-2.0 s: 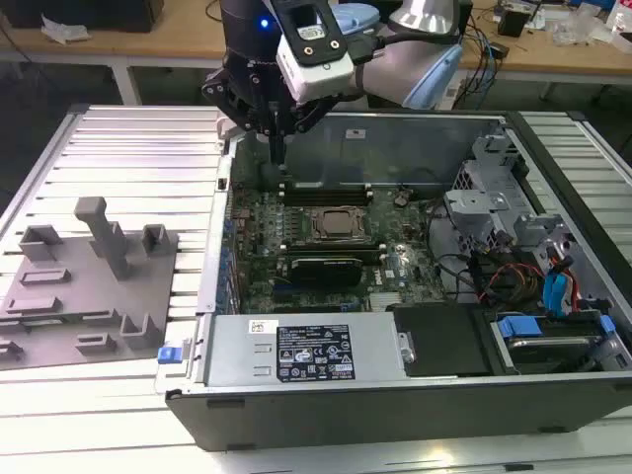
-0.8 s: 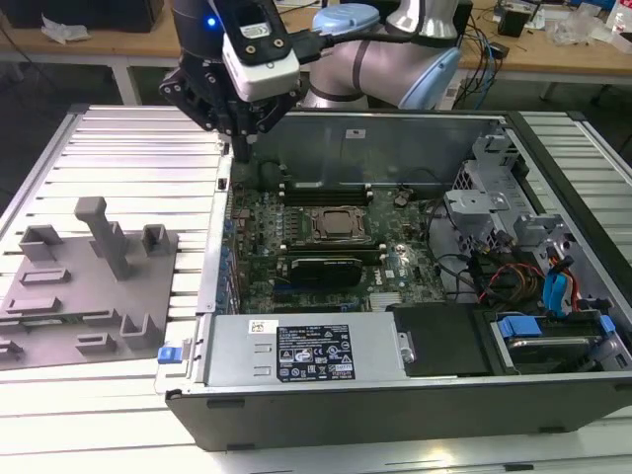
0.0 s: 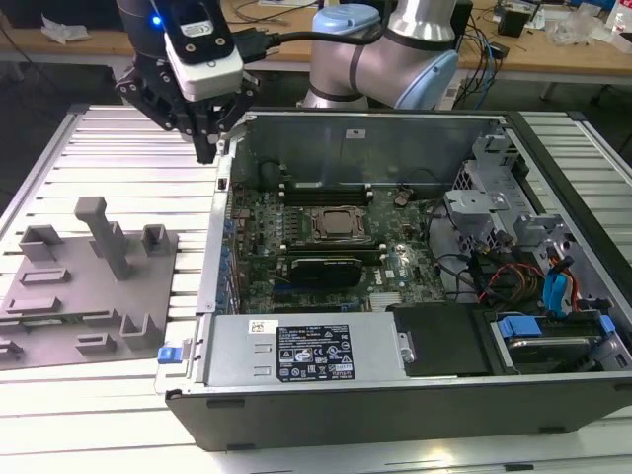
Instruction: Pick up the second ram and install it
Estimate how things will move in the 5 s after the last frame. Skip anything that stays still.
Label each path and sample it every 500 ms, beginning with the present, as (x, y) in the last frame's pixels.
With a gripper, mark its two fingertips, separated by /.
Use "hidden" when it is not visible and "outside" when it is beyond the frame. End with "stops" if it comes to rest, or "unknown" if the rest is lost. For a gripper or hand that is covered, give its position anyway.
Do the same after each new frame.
gripper: (211, 158)/(210, 158) (201, 158)/(200, 158) (180, 158)/(179, 158) (160, 158)/(159, 158) (143, 158)/(143, 158) (124, 158)/(124, 158) (110, 158)/(110, 158) (92, 158)/(92, 158) (81, 158)/(80, 158) (69, 158)/(68, 158) (46, 158)/(45, 158)

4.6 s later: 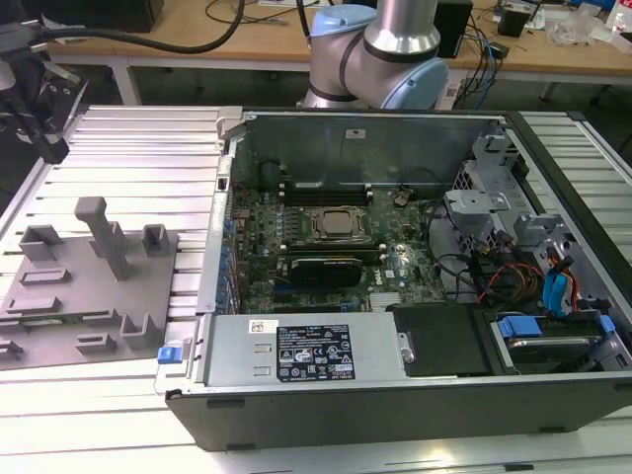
gripper: (63, 158)/(63, 158) (43, 158)/(42, 158) (27, 159)/(27, 159) (16, 172)/(15, 172) (8, 183)/(7, 183) (1, 193)/(1, 193) stops

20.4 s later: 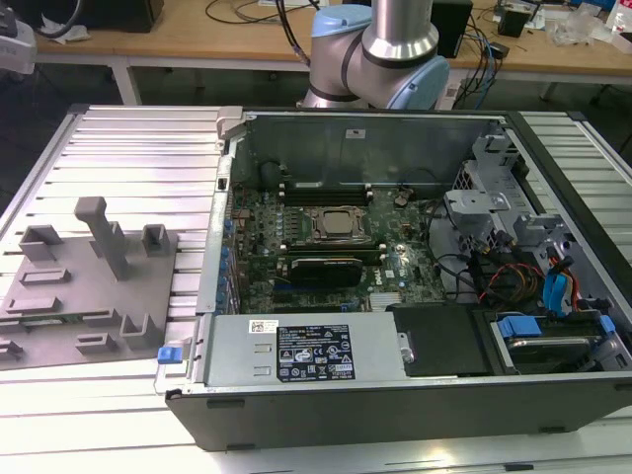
gripper: outside outside outside (1, 203)/outside (5, 207)/outside (11, 216)/(2, 231) (17, 224)/(8, 239) (19, 226)/(10, 241) (21, 230)/(13, 244) (23, 232)/(14, 247) (26, 235)/(17, 250)

